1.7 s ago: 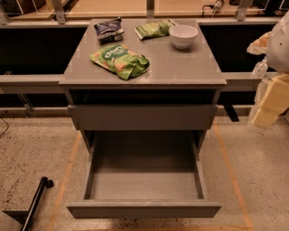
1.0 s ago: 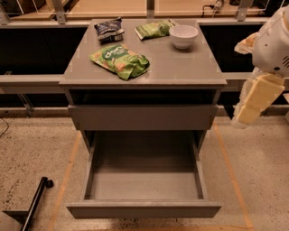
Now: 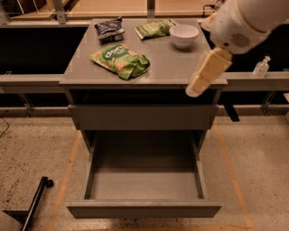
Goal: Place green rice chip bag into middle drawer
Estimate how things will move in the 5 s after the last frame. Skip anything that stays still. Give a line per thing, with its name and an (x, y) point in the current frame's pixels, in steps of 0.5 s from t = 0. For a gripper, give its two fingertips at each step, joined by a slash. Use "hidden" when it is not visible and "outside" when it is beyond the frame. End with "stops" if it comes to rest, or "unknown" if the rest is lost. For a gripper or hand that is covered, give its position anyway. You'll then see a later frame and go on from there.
robot gripper: (191, 93)/(193, 80) (178, 75)/(179, 63) (163, 70)/(165, 57) (147, 69)/(150, 57) (131, 66)/(135, 54) (131, 67)/(134, 55) (127, 70)/(131, 58) (123, 75)/(126, 62) (119, 77)/(123, 64) (117, 76)/(120, 65) (116, 74)/(119, 65)

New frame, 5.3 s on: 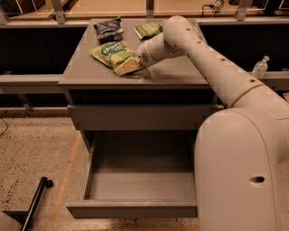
green rice chip bag: (117, 56) (119, 55) (120, 53) (122, 49) (125, 54) (133, 68) (146, 91) (144, 95) (144, 112) (150, 136) (155, 156)
robot gripper: (116, 72)/(119, 65) (118, 70)/(120, 63) (119, 68)/(121, 61) (121, 65)/(123, 58) (128, 70)/(130, 63) (140, 84)/(141, 76) (155, 106)/(156, 97) (154, 111)/(154, 102) (157, 127)/(157, 119) (162, 150)/(161, 141) (167, 168)/(166, 160)

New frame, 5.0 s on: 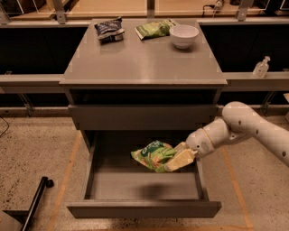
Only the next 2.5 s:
green rice chip bag: (155, 156) (160, 169) (162, 174) (165, 176) (167, 179) (169, 180)
robot gripper: (167, 168)/(166, 160) (167, 180)/(166, 173) (168, 185)/(167, 178) (168, 187)/(167, 179) (169, 190)/(167, 178) (169, 192)/(167, 178)

